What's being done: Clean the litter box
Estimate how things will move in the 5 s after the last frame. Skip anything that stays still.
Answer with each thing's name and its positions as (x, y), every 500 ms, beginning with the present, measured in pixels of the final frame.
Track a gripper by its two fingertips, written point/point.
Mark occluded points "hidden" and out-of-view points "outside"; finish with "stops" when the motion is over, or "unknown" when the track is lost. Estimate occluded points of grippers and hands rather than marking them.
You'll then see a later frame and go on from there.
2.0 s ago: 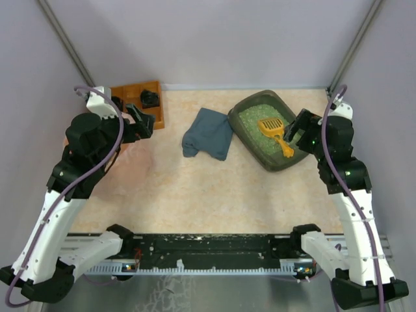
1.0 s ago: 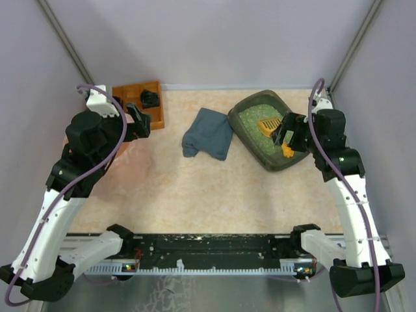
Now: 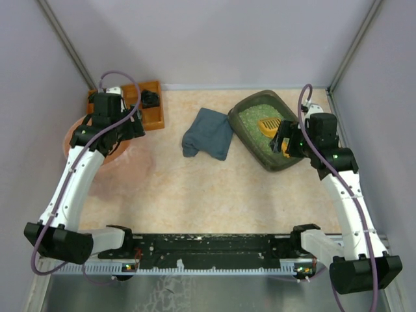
pink bin with plastic liner: (109, 154) (109, 154) (125, 134) (132, 133) stops
dark green litter box: (269, 131) (269, 131) (269, 131) (269, 131) (269, 131) (269, 131) (269, 131) (269, 131) (269, 131) (264, 137) (257, 147)
yellow slotted litter scoop: (275, 133) (275, 133) (275, 133) (275, 133) (275, 133) (275, 133) (275, 133) (275, 133) (275, 134) (270, 142) (261, 152)
robot's left gripper: (121, 133)/(141, 129) (136, 135)/(143, 134) (153, 124)/(154, 124) (154, 118)/(167, 119) (138, 110)/(160, 113) (131, 127)/(155, 130) (133, 129)/(156, 132) stops
robot's right gripper: (271, 144)/(293, 147) (271, 148)/(292, 151) (270, 153)/(291, 156) (274, 152)/(295, 155) (273, 145)/(294, 149) (258, 135)/(276, 139) (246, 138)/(262, 140) (238, 145)/(251, 146) (237, 152)/(250, 152) (230, 160)/(242, 160) (216, 171)/(227, 169)

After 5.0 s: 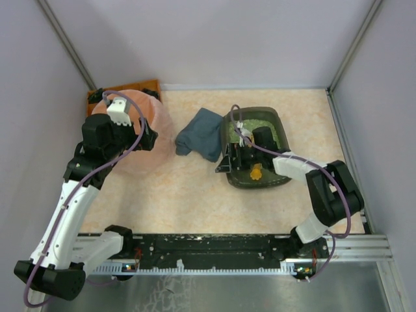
dark green litter box: (256, 148) (244, 158) (236, 170) stops
yellow slotted litter scoop: (260, 153) (248, 164) (239, 177) (239, 177) (239, 177) (239, 177) (237, 177) (241, 171) (243, 163) (242, 155) (240, 151)
blue-grey cloth: (202, 135) (194, 136) (191, 139) stops
robot's left gripper: (134, 131)/(157, 134) (134, 131)/(157, 134) (135, 131)/(157, 134) (131, 131)/(155, 132) (137, 130)/(159, 131) (140, 131)/(162, 133) (141, 133)/(162, 135) (142, 133)/(163, 135) (163, 135)/(181, 140) (199, 144)/(212, 150) (212, 154)/(221, 158)
robot's right gripper: (215, 171)/(227, 169) (202, 183)/(213, 180) (193, 199)/(204, 194) (200, 182)/(217, 176) (230, 169)/(248, 170) (230, 180)/(247, 182) (231, 184)/(243, 184) (236, 179)/(241, 180) (243, 171)/(247, 172) (238, 167)/(240, 168) (237, 162)/(239, 163)

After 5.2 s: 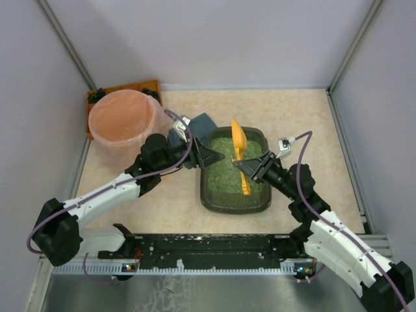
yellow slotted litter scoop: (240, 150) (238, 147) (237, 146) (239, 147) (236, 139) (233, 134) (238, 131) (234, 127) (225, 125) (223, 122) (217, 116)
robot's left gripper: (217, 153)/(224, 156) (228, 153)/(230, 156) (232, 153)/(233, 154) (233, 154)/(233, 154) (232, 144)/(233, 144) (229, 146)/(229, 146) (215, 146)/(229, 146) (224, 148)/(231, 152) (233, 144)/(236, 147) (234, 143)/(234, 143) (229, 136)/(229, 136)
robot's right gripper: (235, 161)/(237, 162) (233, 159)/(235, 160) (231, 158)/(232, 158) (232, 158)/(236, 160) (232, 159)/(243, 159) (236, 165)/(238, 165) (239, 164)/(241, 164) (235, 158)/(237, 158) (230, 158)/(231, 158) (228, 156)/(230, 157) (232, 154)/(237, 156)

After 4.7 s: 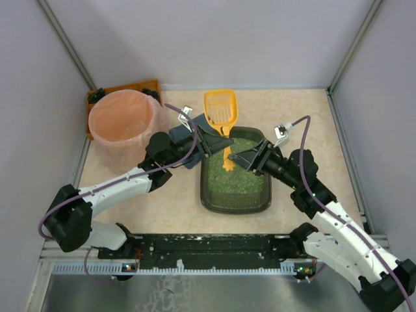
yellow slotted litter scoop: (222, 120) (213, 114) (216, 116) (222, 120) (227, 124) (226, 135) (226, 139) (224, 142) (225, 144) (226, 149) (228, 156)
robot's left gripper: (232, 140)/(232, 140) (227, 131)/(227, 131) (232, 133)/(232, 133) (225, 143)/(229, 143) (201, 135)/(214, 150) (221, 137)/(223, 151) (233, 148)/(230, 163) (239, 152)/(235, 164) (239, 151)/(237, 157) (240, 150)/(240, 157) (243, 149)/(244, 156)
robot's right gripper: (230, 154)/(236, 157) (231, 154)/(236, 157) (228, 151)/(229, 151) (230, 153)/(231, 154) (238, 153)/(240, 153) (241, 161)/(244, 161) (242, 165)/(245, 165) (241, 168)/(244, 167) (242, 168)/(244, 167) (255, 148)/(268, 147) (255, 139)/(267, 139)

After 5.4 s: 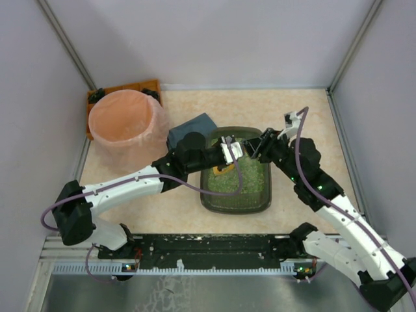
yellow slotted litter scoop: (229, 161) (229, 161) (229, 162) (239, 161) (244, 157) (249, 155) (245, 154) hidden (256, 157) stops
robot's left gripper: (243, 148)/(245, 154) (243, 149)/(245, 155) (242, 145)/(247, 159) (214, 127)/(231, 147) (182, 122)/(202, 131) (153, 118)/(177, 125) (125, 123)/(152, 123) (114, 125)/(140, 122) (115, 125)/(141, 122) (118, 125)/(144, 122) (119, 124)/(145, 123)
robot's right gripper: (244, 140)/(252, 140) (239, 140)/(243, 140) (241, 140)/(244, 140) (251, 143)/(254, 143) (249, 134)/(252, 134) (242, 133)/(246, 132) (237, 133)/(240, 132) (235, 138)/(238, 136) (237, 143)/(240, 142) (251, 137)/(254, 137) (254, 135)/(257, 136)

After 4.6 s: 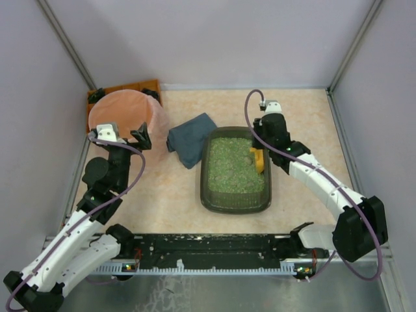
yellow slotted litter scoop: (259, 157) (259, 157) (259, 157) (257, 157) (251, 157) (246, 158) (243, 159) (241, 163) (239, 164) (246, 158) (251, 158)
robot's left gripper: (118, 125)/(145, 123) (119, 124)/(145, 123) (120, 124)/(147, 123) (123, 124)/(149, 123) (125, 124)/(151, 124) (128, 124)/(154, 124) (128, 124)/(154, 124) (129, 124)/(155, 125) (130, 124)/(156, 125) (133, 124)/(158, 126) (134, 124)/(159, 126)
robot's right gripper: (252, 137)/(255, 136) (254, 135)/(257, 135) (258, 136)/(260, 136) (263, 135)/(265, 136) (259, 141)/(261, 142) (251, 143)/(253, 144) (250, 146)/(252, 147) (252, 150)/(253, 151) (256, 151)/(256, 152) (269, 145)/(269, 147) (273, 146)/(273, 147)

